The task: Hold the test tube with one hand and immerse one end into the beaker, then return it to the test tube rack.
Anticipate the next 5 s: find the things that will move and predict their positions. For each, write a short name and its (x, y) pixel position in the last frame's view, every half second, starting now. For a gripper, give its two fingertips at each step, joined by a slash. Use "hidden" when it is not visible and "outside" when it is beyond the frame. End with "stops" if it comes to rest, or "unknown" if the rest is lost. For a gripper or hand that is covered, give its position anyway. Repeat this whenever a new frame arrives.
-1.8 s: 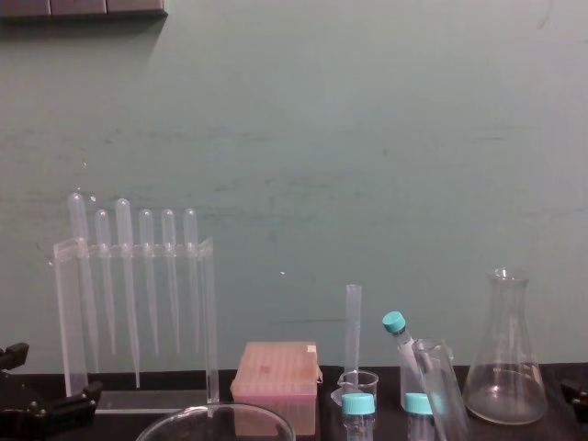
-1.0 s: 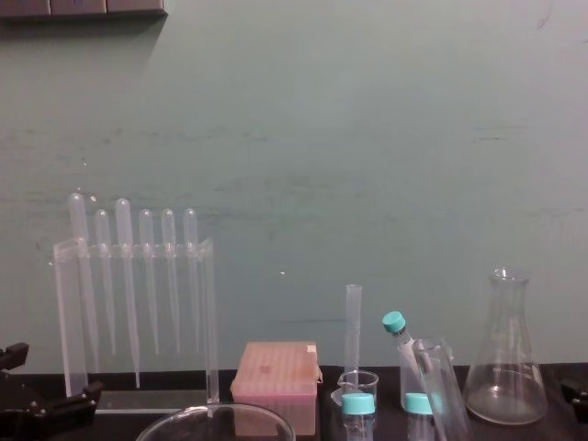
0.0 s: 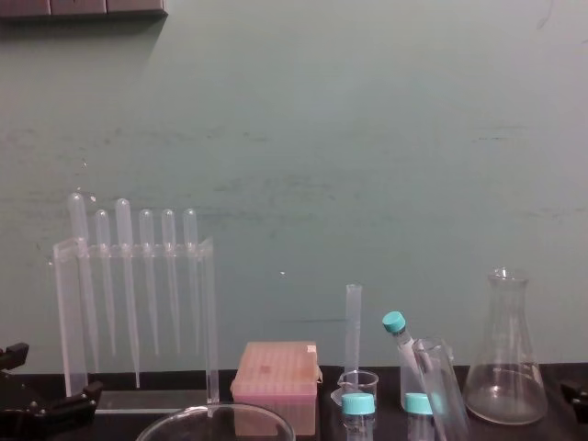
right gripper: (566, 390)/(586, 354) (586, 333)/(586, 296) (546, 248)/(586, 209) (471, 230)/(523, 186) (396, 212)/(458, 163) (349, 215)/(419, 165) (345, 251)/(420, 203) (342, 287)/(421, 240) (351, 319)/(432, 274) (369, 349)/(450, 304) (368, 372)/(447, 328)

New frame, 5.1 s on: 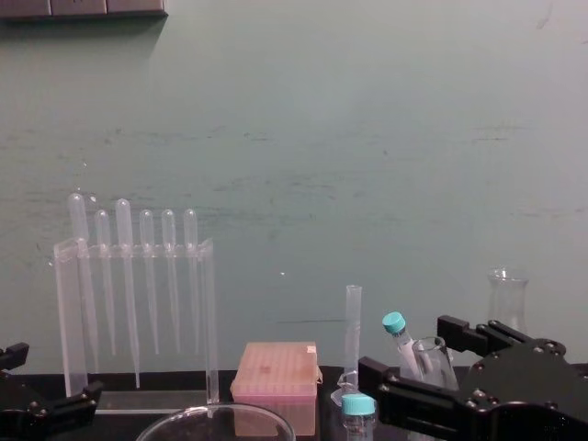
glass test tube: (442, 392) (442, 392) (442, 392) (442, 392) (443, 391) (447, 387) (451, 382) (457, 374) (465, 347) (458, 317) (449, 308)
right gripper: (365, 376)/(444, 332) (358, 396)/(436, 350) (358, 399)/(438, 354) (362, 394)/(432, 356) (368, 388)/(426, 357) (377, 378)/(423, 353) (387, 368)/(420, 349) (396, 349)/(420, 336) (400, 290)/(424, 280) (395, 226)/(421, 218) (390, 207)/(416, 199)

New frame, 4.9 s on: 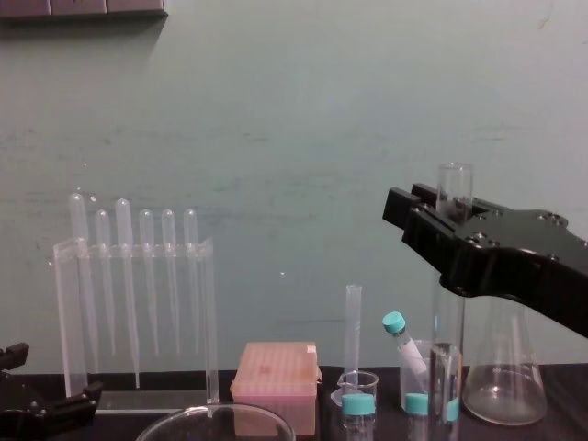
glass test tube: (449, 307) (450, 311) (450, 311) (450, 311) (450, 311) (450, 311) (449, 306) (410, 201) (351, 235) (292, 268) (232, 301)
right gripper: (390, 205)/(416, 198) (390, 213)/(417, 207) (390, 213)/(417, 206) (390, 212)/(416, 206) (390, 212)/(416, 206) (390, 212)/(416, 206) (390, 207)/(417, 200) (355, 89)/(382, 85) (294, 124)/(320, 120) (233, 159)/(257, 155) (173, 194)/(195, 190)

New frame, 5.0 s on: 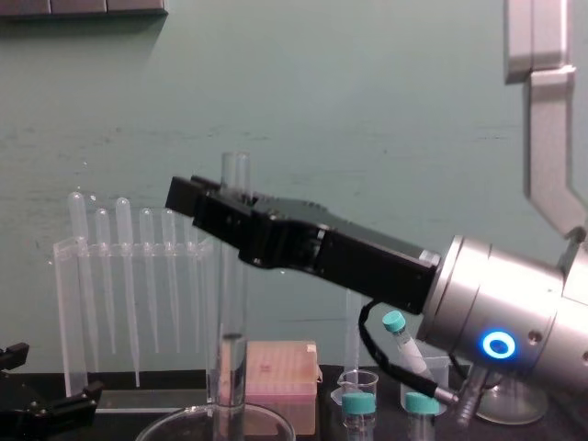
glass test tube: (232, 301) (220, 328) (212, 353) (220, 365) (229, 368) stops
right gripper: (173, 194)/(195, 190) (159, 250)/(181, 245) (150, 302)/(171, 296) (158, 329)/(179, 322) (170, 336)/(190, 329) stops

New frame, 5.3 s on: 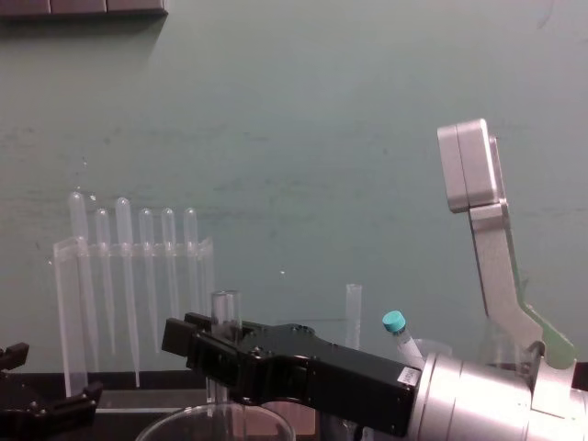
glass test tube: (228, 367) (228, 367) (228, 367) (228, 367) (228, 367) (228, 367) (228, 367) (228, 367) (228, 367) (224, 350) (218, 320)
right gripper: (169, 335)/(188, 328) (169, 335)/(188, 328) (169, 335)/(188, 328) (169, 335)/(188, 328) (169, 335)/(188, 328) (169, 335)/(188, 328) (169, 335)/(188, 328) (169, 335)/(188, 328) (169, 335)/(188, 328) (161, 301)/(181, 293) (146, 243)/(169, 236)

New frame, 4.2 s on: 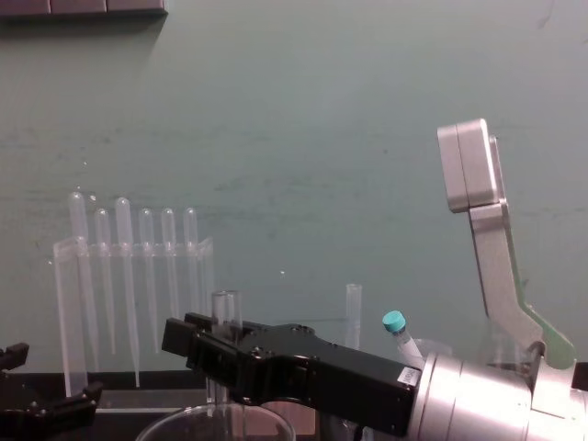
glass test tube: (228, 367) (222, 338) (215, 308) (216, 279) (299, 275) (378, 275) (441, 290) (504, 306) (507, 316) (488, 327) (466, 339)
right gripper: (169, 335)/(188, 328) (155, 278)/(177, 270) (141, 220)/(165, 213) (131, 166)/(158, 159) (214, 163)/(240, 154) (292, 166)/(318, 156) (357, 193)/(380, 183) (422, 221)/(443, 210) (431, 239)/(450, 229) (416, 259)/(434, 249) (396, 281)/(414, 272)

